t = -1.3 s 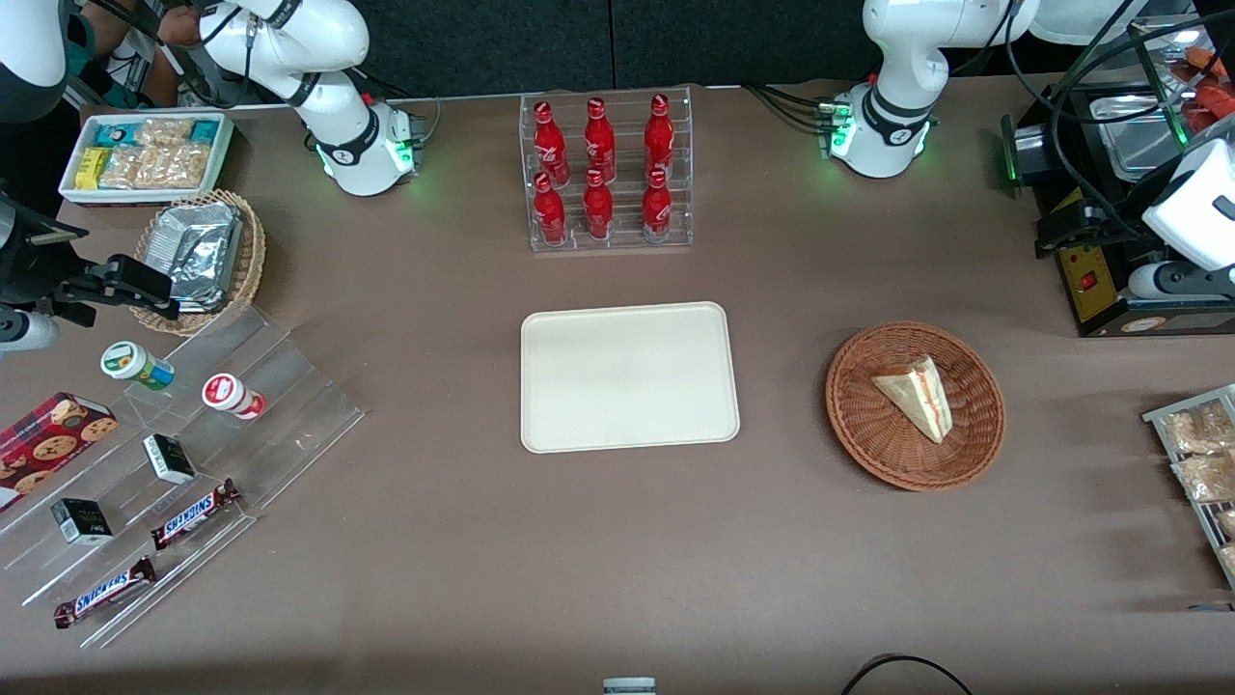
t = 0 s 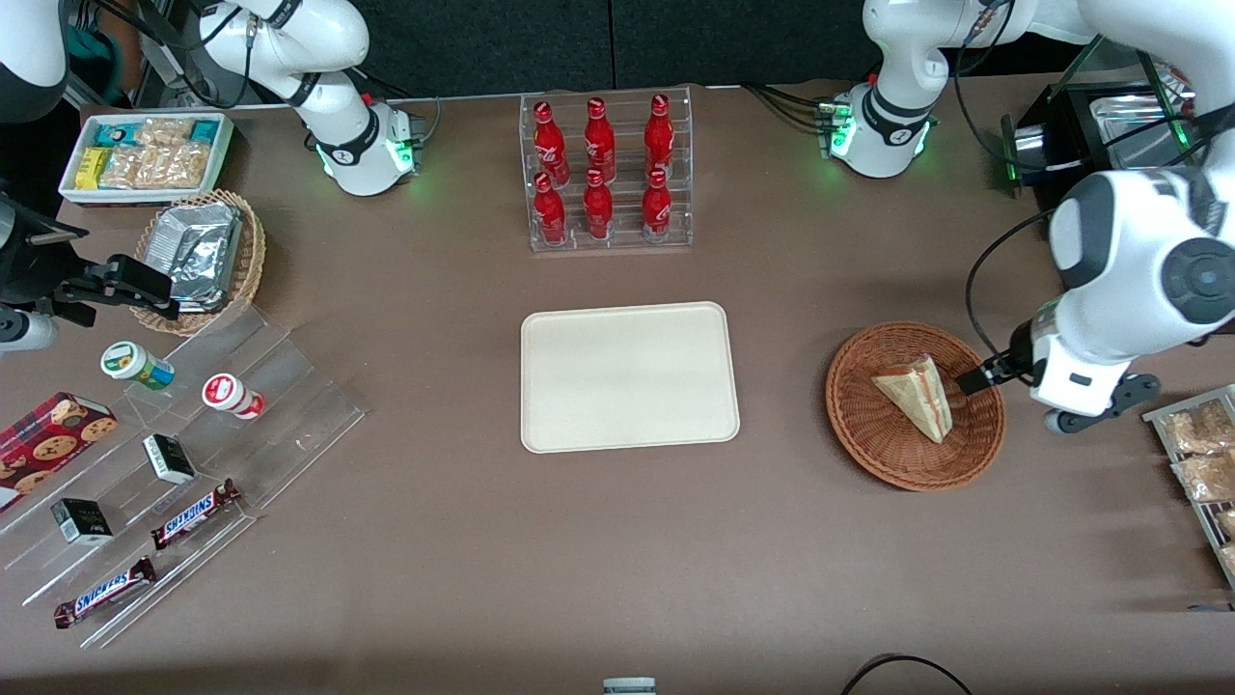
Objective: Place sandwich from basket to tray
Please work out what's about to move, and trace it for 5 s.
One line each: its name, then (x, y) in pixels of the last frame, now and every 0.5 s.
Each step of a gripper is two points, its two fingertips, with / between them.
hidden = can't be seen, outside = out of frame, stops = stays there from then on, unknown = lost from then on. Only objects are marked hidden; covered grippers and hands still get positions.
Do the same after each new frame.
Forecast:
triangular sandwich: (917, 396) (917, 396) (917, 396) (917, 396) (927, 384) (935, 355) (847, 349) (732, 357) (660, 366) (638, 372) (632, 373)
gripper: (968, 384)/(1023, 357) (926, 398)/(970, 369) (902, 392)/(945, 363) (901, 394)/(933, 373) (915, 383)/(927, 374) (951, 329)/(960, 325) (844, 316)/(855, 313) (725, 322)/(735, 322) (658, 341)/(667, 341) (640, 351)/(649, 351) (629, 352)/(637, 352)

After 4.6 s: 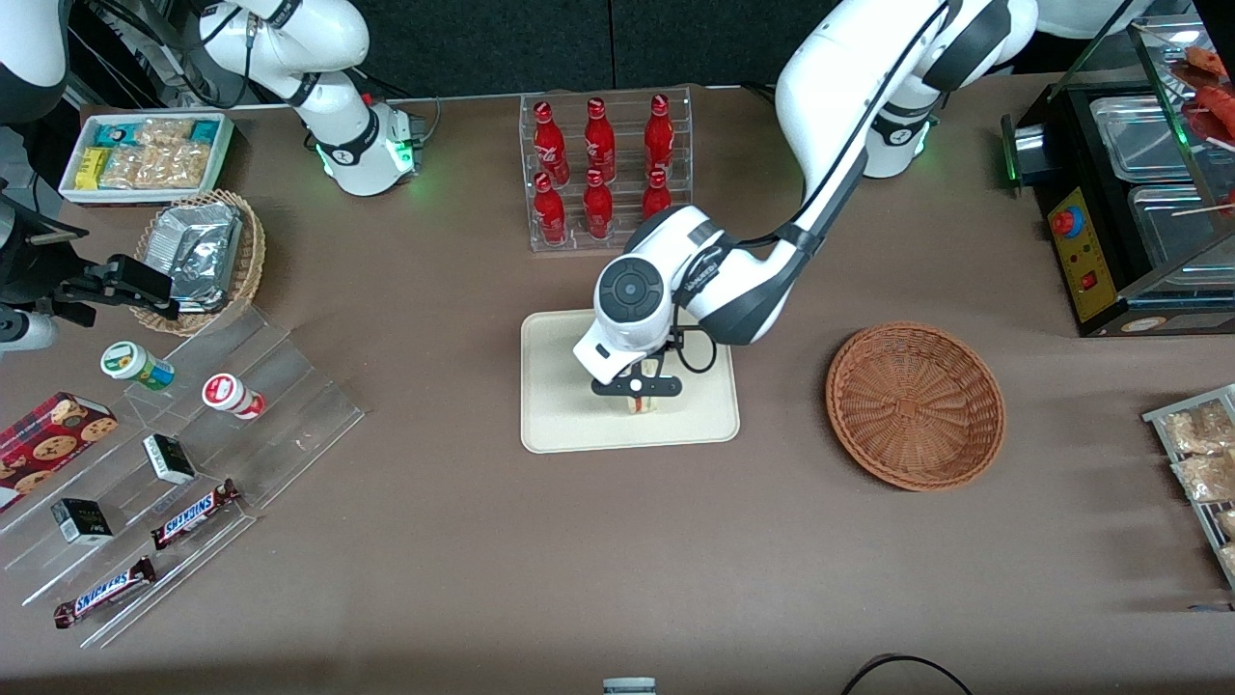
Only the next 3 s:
gripper: (638, 352)/(647, 352) (628, 351)/(636, 351) (622, 355)/(631, 355) (609, 359)/(653, 357) (712, 356)/(775, 337) (925, 289)/(1002, 276) (1042, 229)/(1126, 224)

